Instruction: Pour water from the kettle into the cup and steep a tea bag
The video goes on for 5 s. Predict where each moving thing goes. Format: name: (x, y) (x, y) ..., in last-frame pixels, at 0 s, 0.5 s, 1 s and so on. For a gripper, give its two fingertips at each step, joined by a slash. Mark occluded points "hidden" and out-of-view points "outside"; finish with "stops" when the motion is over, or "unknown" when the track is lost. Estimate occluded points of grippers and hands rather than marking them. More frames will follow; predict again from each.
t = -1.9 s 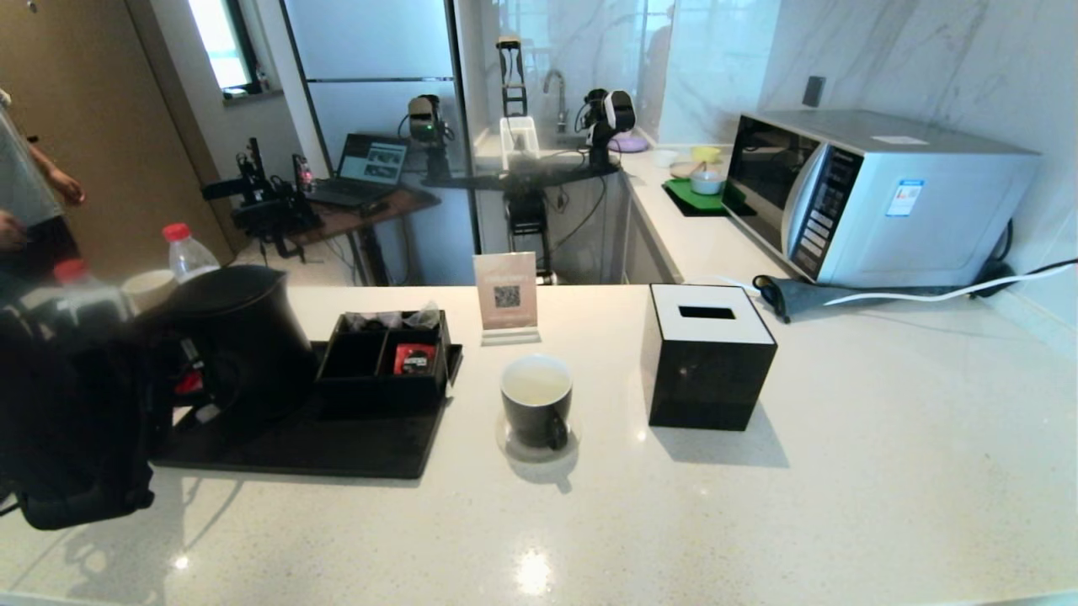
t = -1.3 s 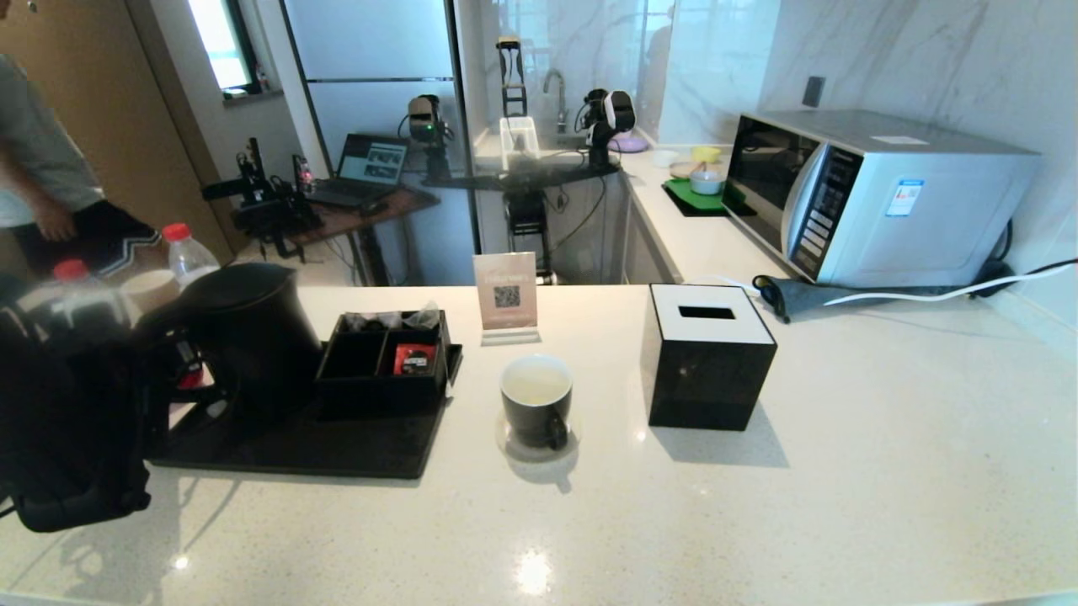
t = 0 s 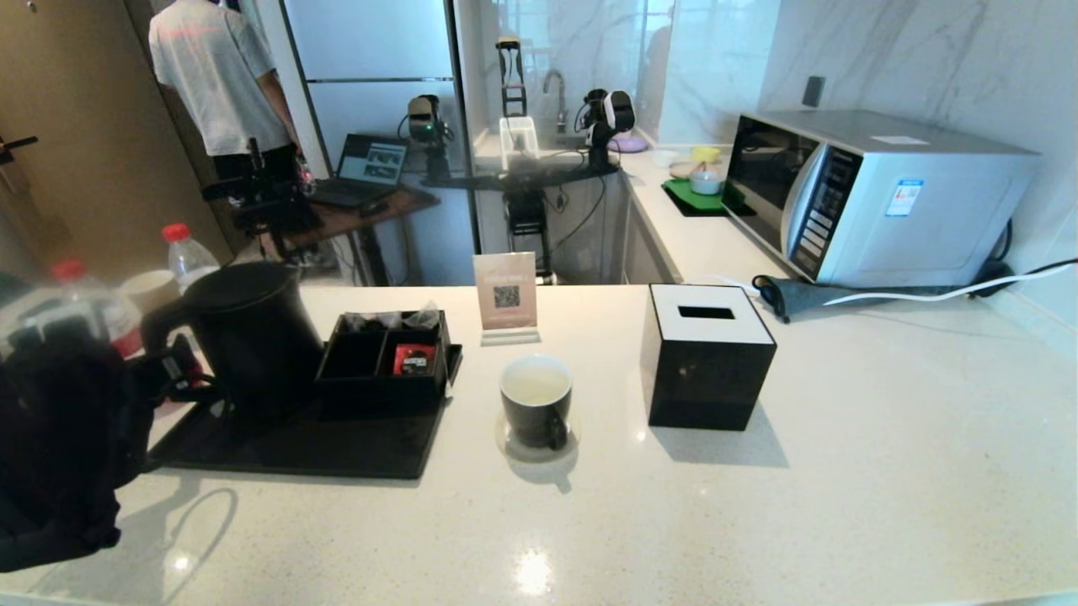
robot's left gripper: (80, 363)/(176, 330) (64, 381)/(167, 346) (54, 402)/(158, 366) (95, 393)/(115, 386) (120, 390)/(123, 389) (176, 377)/(178, 377) (180, 396)/(183, 396) (192, 451)/(195, 451) (179, 506)/(182, 506) (161, 581)/(164, 582) outside

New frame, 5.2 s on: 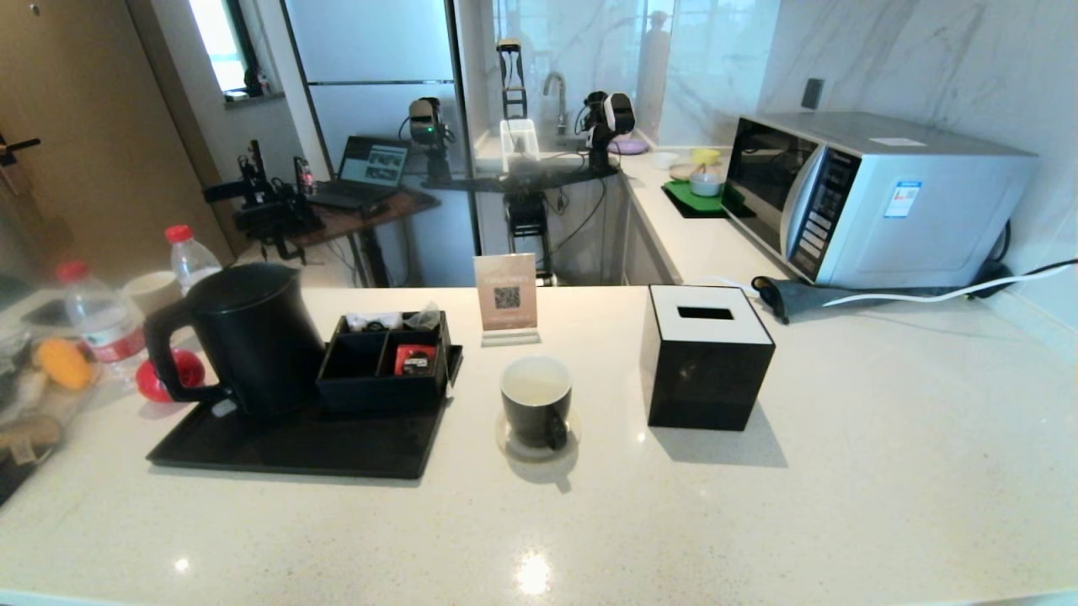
robot's left gripper: outside outside outside outside outside outside (37, 562)/(40, 563) (129, 366)/(132, 367) (266, 264)/(273, 266) (339, 257)/(386, 268) (386, 264)/(441, 277)

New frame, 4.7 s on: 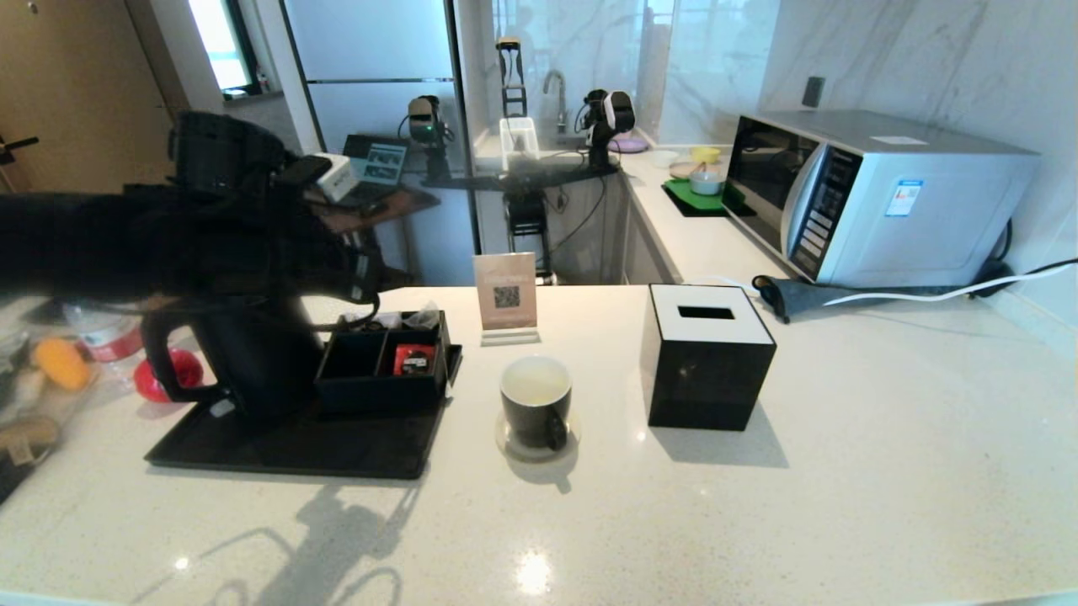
robot's left gripper: (358, 259)/(410, 271) (398, 273)/(453, 288) (405, 289)/(461, 304) (405, 280)/(462, 297) (400, 285)/(457, 302) (400, 289)/(457, 307) (401, 293)/(457, 310) (411, 295)/(450, 308) (433, 295)/(434, 296) (433, 292)/(434, 292) (432, 283)/(433, 283)

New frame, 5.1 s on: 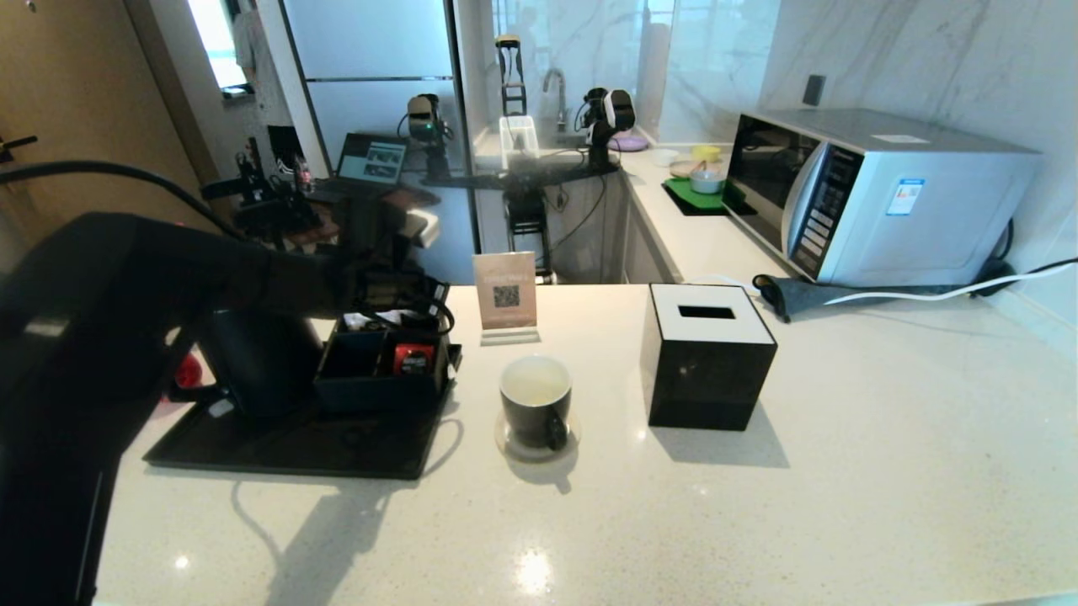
tea bag with green tag: hidden hidden hidden (431, 299) (423, 297) (412, 304) (402, 310) (391, 315) stops
robot's left gripper: (431, 282)/(433, 282) (431, 271)/(433, 271) (429, 265)/(431, 266) (429, 241)/(430, 242) (433, 226)/(435, 227) (428, 248)/(430, 249) (408, 265)/(410, 266) (399, 270)/(401, 271) (393, 267)/(395, 268) (395, 261)/(396, 262) (401, 259)/(403, 260)

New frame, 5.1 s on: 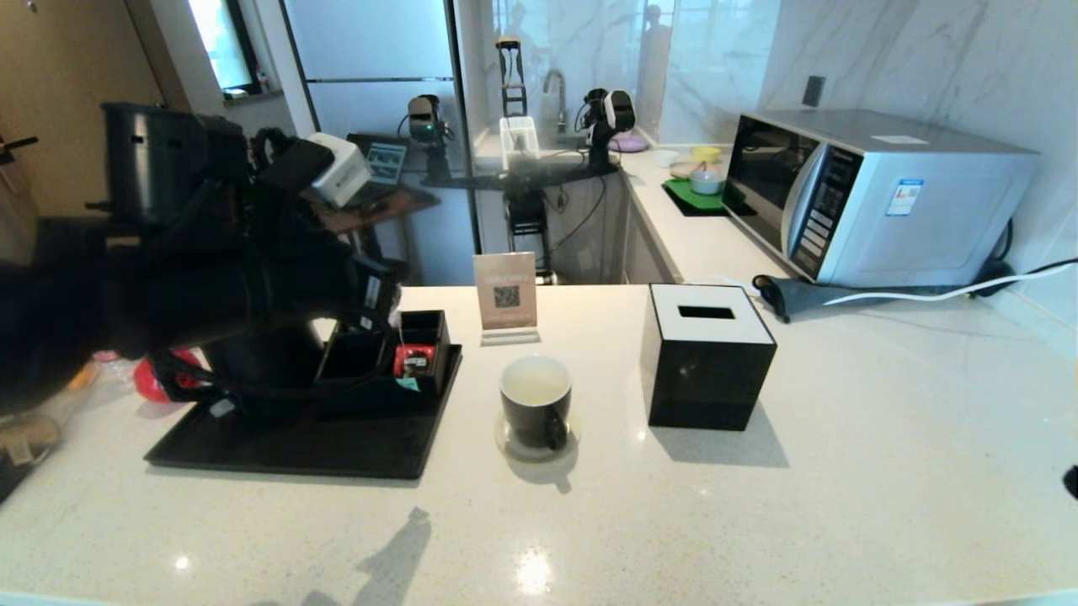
tea bag with green tag: (389, 313) (398, 311) (420, 308) (450, 305) (479, 302) (490, 302) (495, 302) (499, 303) hidden hidden hidden
robot's left gripper: (402, 259)/(404, 260) (414, 262)/(416, 263) (433, 259)/(435, 260) (475, 244)/(477, 245) (500, 248)/(502, 249) (506, 244)/(508, 245) (522, 246)/(524, 248) stops
robot's right gripper: (1066, 461)/(1068, 460) (837, 347)/(838, 346) (728, 313)/(729, 312) (642, 297)/(643, 297) (572, 319)/(584, 309) (523, 344)/(553, 316) (485, 365)/(525, 324) (475, 384)/(518, 338) (474, 386)/(505, 351) (490, 367)/(491, 366) (491, 366)/(491, 365)

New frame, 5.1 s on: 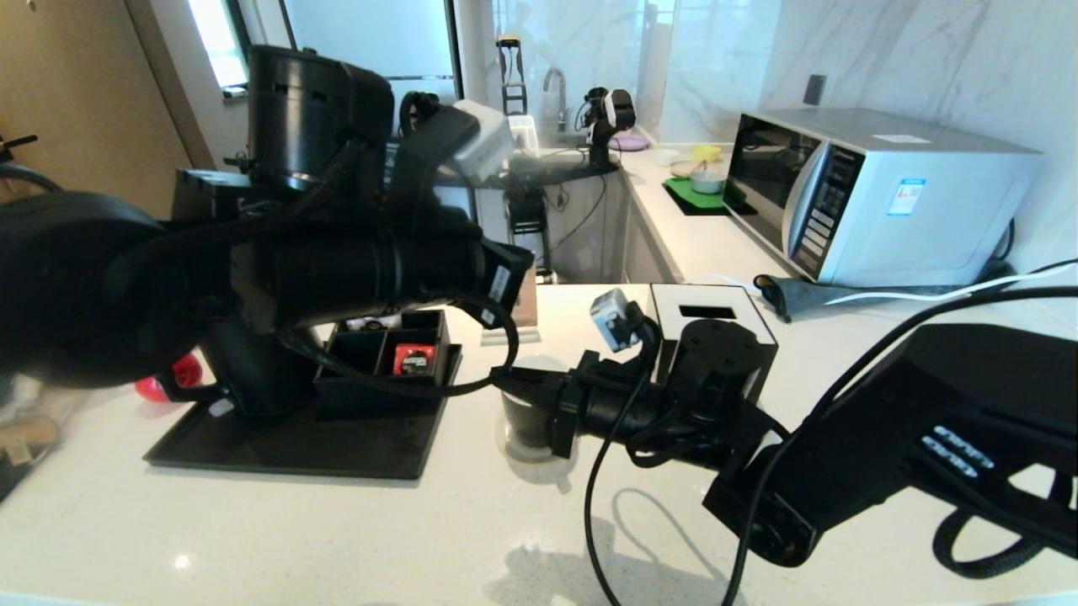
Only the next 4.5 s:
robot's left gripper: (528, 248)/(530, 249) (527, 251)/(530, 252) (527, 266)/(529, 267) (530, 277)/(532, 278) (533, 286)/(535, 288) (534, 292)/(537, 293) (523, 289)/(552, 303) (503, 296)/(564, 327) (478, 303)/(555, 330) (464, 321)/(546, 351)
robot's right gripper: (491, 365)/(492, 364) (519, 320)/(520, 319) (539, 295)/(540, 294) (543, 288)/(544, 287) (544, 287)/(545, 287) (543, 289)/(544, 288) (544, 289)/(545, 288) (547, 287)/(548, 286) (553, 270)/(554, 270) (553, 267)/(554, 266)

